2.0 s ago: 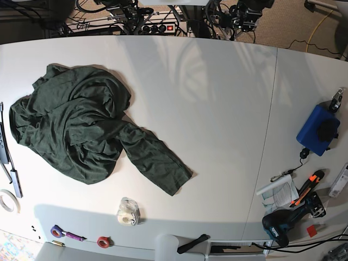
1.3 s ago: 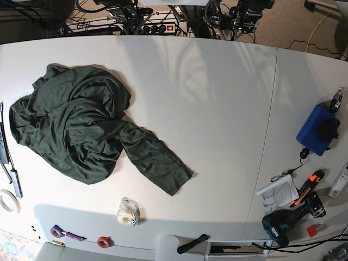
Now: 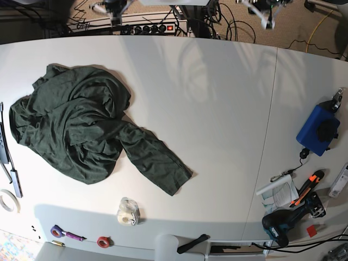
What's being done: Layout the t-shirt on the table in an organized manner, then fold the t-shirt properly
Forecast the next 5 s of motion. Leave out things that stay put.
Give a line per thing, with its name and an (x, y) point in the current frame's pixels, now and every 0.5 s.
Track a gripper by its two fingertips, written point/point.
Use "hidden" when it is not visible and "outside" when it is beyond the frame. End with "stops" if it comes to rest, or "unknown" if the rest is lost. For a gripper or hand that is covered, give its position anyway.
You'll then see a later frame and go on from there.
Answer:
dark green long-sleeved t-shirt: (85, 126) (85, 126) (85, 126) (85, 126) (85, 126) (85, 126) (85, 126) (85, 126) (85, 126) (85, 127) (85, 134)
robot's left gripper: (252, 12)/(252, 12) outside (284, 30)/(284, 29) (312, 82)/(311, 82) (295, 115)/(295, 115) (192, 115)/(192, 114) (130, 111)/(122, 90) (118, 123)/(111, 104) (110, 141)/(103, 124) (112, 157)/(112, 156) (115, 236)/(115, 235)
robot's right gripper: (122, 6)/(121, 6) outside (52, 5)/(52, 5) (34, 31)/(34, 31) (55, 70)/(55, 70) (49, 69)/(49, 69) (21, 59)/(12, 55) (19, 68)/(10, 63) (27, 72)/(18, 68) (31, 75)/(22, 72) (31, 78)/(22, 74)

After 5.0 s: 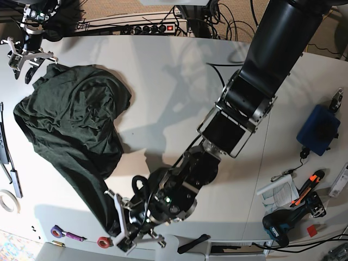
dark green long-sleeved t-shirt: (85, 134) (85, 134) (85, 134) (85, 134) (85, 133) (85, 133) (85, 137) (89, 142) (101, 149) (98, 148) (98, 148)
robot's left gripper: (115, 236)/(115, 235) (142, 224)/(130, 212) (117, 139)/(109, 127) (118, 94)/(112, 81) (123, 99)/(116, 86) (118, 81)/(117, 81) (110, 133)/(110, 132) (110, 195)/(109, 194) (130, 240)/(129, 239) (133, 203)/(132, 202) (134, 202)/(133, 201)
robot's right gripper: (31, 78)/(22, 74) (39, 80)/(29, 76) (33, 90)/(23, 86) (14, 108)/(11, 107) (4, 113)/(4, 113) (38, 117)/(38, 117) (39, 121)/(39, 121) (28, 168)/(28, 168) (37, 163)/(37, 163) (78, 127)/(64, 128) (84, 123)/(71, 125)

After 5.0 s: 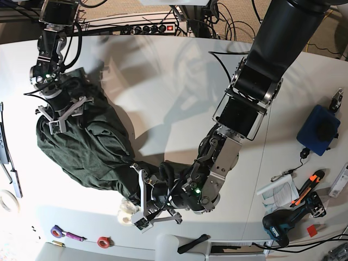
dark green long-sleeved t-shirt: (98, 148) (98, 148) (98, 148) (101, 148) (103, 148) (105, 148) (105, 148) (105, 148) (110, 147) (118, 146) (136, 156)
robot's left gripper: (134, 202)/(133, 201) (134, 202)/(133, 201) (134, 202)/(133, 201) (134, 202)/(133, 201) (146, 183)/(133, 167) (115, 127)/(110, 114) (98, 98)/(94, 81) (97, 101)/(93, 84) (100, 95)/(100, 94) (140, 118)/(139, 117) (201, 188)/(201, 187)
robot's right gripper: (84, 123)/(71, 125) (93, 122)/(79, 125) (88, 124)/(74, 126) (59, 164)/(58, 164) (21, 191)/(20, 191) (17, 179)/(16, 179) stops

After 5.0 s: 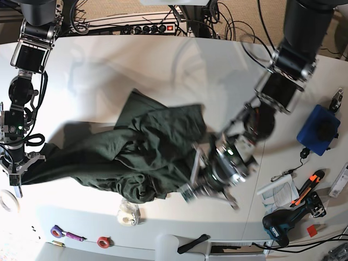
dark green long-sleeved t-shirt: (136, 156) (138, 156) (139, 156) (139, 156) (136, 154) (139, 162) (147, 191) (148, 198) (155, 178) (159, 149) (159, 148)
robot's left gripper: (201, 188)/(201, 187) (218, 208)/(200, 190) (192, 122)/(187, 106) (195, 127)/(188, 112) (197, 126)/(197, 125) (221, 208)/(220, 207) outside outside (292, 183)/(291, 182) (259, 130)/(259, 129) (268, 134)/(265, 132)
robot's right gripper: (18, 177)/(17, 177) (18, 175)/(17, 175) (18, 174)/(17, 174) (18, 174)/(17, 174) (18, 171)/(17, 171) (32, 162)/(32, 162) (18, 213)/(17, 213) (26, 221)/(25, 221) (36, 165)/(35, 165) (47, 113)/(46, 113) (41, 112)/(40, 112)

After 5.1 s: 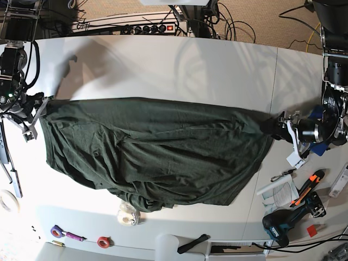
robot's left gripper: (270, 136)/(262, 132) (326, 195)/(317, 190) (325, 202)/(315, 199) (319, 194)/(310, 190) stops
robot's right gripper: (45, 110)/(35, 114) (20, 135)/(8, 137) (79, 168)/(66, 172) (111, 186)/(99, 190) (99, 198)/(99, 198) (120, 185)/(106, 191) (108, 180)/(107, 180) (87, 198)/(86, 199) (92, 181)/(91, 181) (100, 130)/(99, 130) (116, 92)/(115, 93)

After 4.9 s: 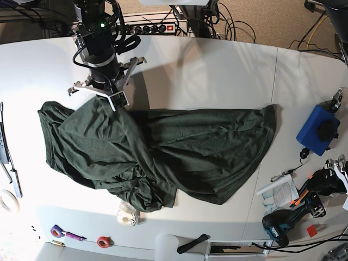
dark green long-sleeved t-shirt: (156, 150) (152, 143) (151, 139) (151, 138) (151, 138) (151, 139) (152, 140) (153, 138) (155, 135) stops
robot's left gripper: (320, 195)/(311, 191) (320, 195)/(311, 192) (321, 198)/(311, 195) (333, 226)/(322, 223) (333, 222)/(322, 218) (332, 215)/(321, 212) (331, 218)/(320, 215) (309, 219)/(298, 216) (310, 218)/(299, 214) stops
robot's right gripper: (115, 95)/(114, 95) (162, 72)/(162, 72) (161, 72)/(148, 84) (156, 147)/(139, 154) (162, 152)/(150, 157) (138, 163)/(138, 163) (194, 109)/(193, 109) (231, 77)/(230, 77) (252, 74)/(252, 74) (272, 76)/(272, 76) (258, 89)/(252, 105)

